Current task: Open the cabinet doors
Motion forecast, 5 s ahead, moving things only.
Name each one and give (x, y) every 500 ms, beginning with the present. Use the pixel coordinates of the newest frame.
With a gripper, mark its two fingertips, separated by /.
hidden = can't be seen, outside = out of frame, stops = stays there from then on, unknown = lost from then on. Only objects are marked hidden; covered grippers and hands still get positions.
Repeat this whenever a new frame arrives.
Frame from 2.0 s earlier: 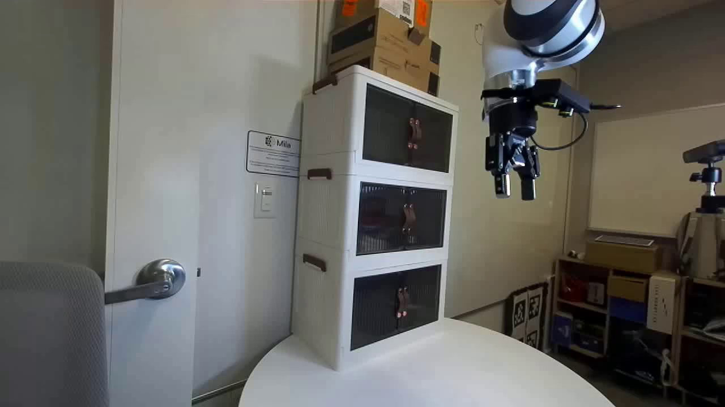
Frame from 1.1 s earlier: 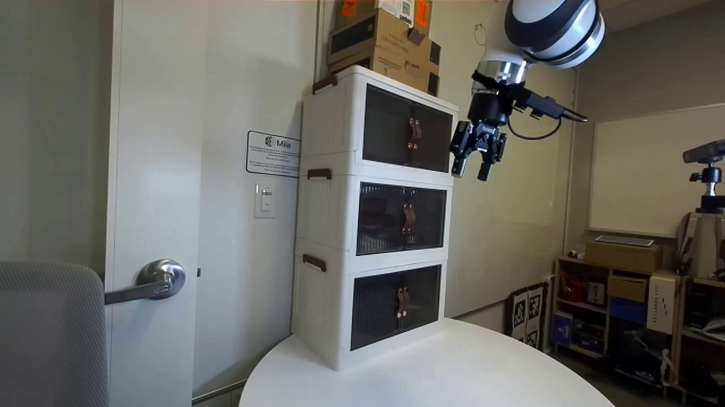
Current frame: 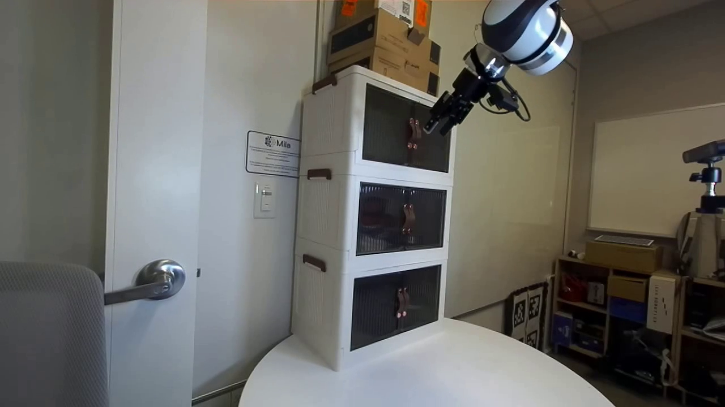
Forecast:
gripper: (441, 135)/(426, 133) (421, 136)/(408, 136) (412, 140)/(398, 140) (411, 140)/(397, 138) (409, 138)/(392, 137) (407, 136)/(388, 140) (407, 136)/(394, 140) (405, 138)/(403, 138) (407, 137)/(405, 137) (413, 137)/(411, 138) (420, 138)/(418, 138)

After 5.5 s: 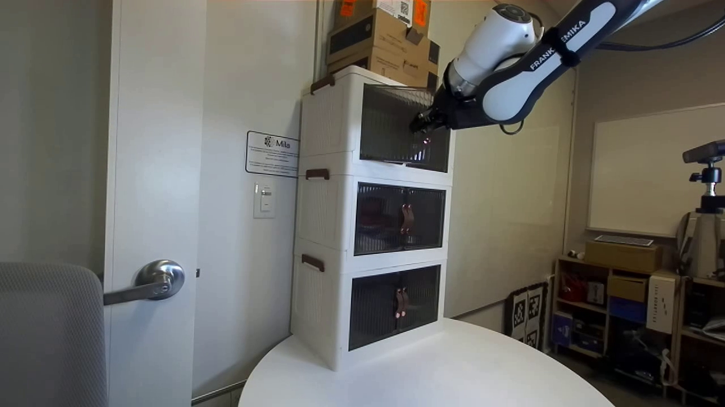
smoky translucent cabinet door with brown handle: (395, 124) (393, 122) (387, 116) (386, 113) (393, 115) stops
gripper: (423, 137)/(421, 137) (420, 134)/(418, 135) (396, 120)/(394, 120) (369, 152)/(363, 152) (386, 171)/(366, 175) (439, 201)/(417, 210) (471, 193)/(447, 196) (493, 165)/(466, 164) (487, 142)/(462, 143) (462, 130)/(444, 130) (458, 126)/(445, 124)

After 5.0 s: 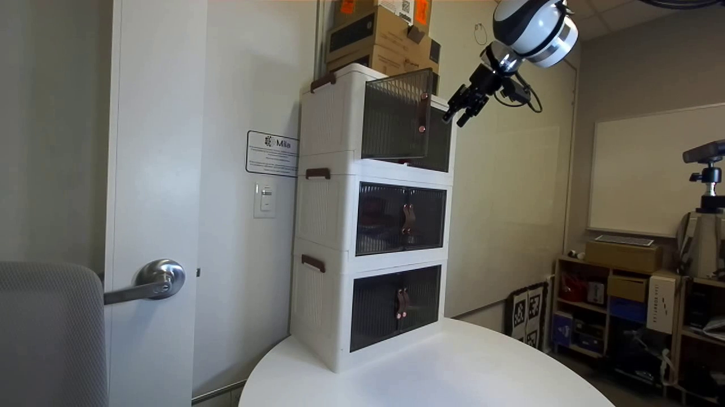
gripper: (458, 126)/(445, 124) (456, 130)/(444, 126) (459, 136)/(444, 132) (460, 132)/(445, 129) (455, 130)/(439, 129) (445, 134)/(429, 135) (433, 131)/(418, 133) (425, 130)/(409, 130) (416, 137)/(402, 136) (415, 139)/(406, 139) (417, 138)/(415, 138)

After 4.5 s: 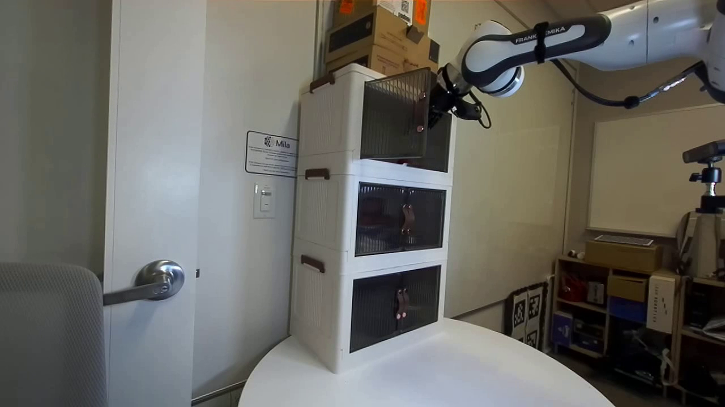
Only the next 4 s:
smoky translucent cabinet door with brown handle: (432, 138) (432, 138) (434, 137) (444, 136) (458, 136) stops
gripper: (415, 139)/(405, 139) (417, 138)/(414, 138) (420, 138)/(419, 138) (441, 136)/(440, 136) (478, 136)/(477, 136) (540, 128)/(535, 128) (550, 121)/(533, 121) (534, 105)/(521, 101) (525, 97)/(526, 80)

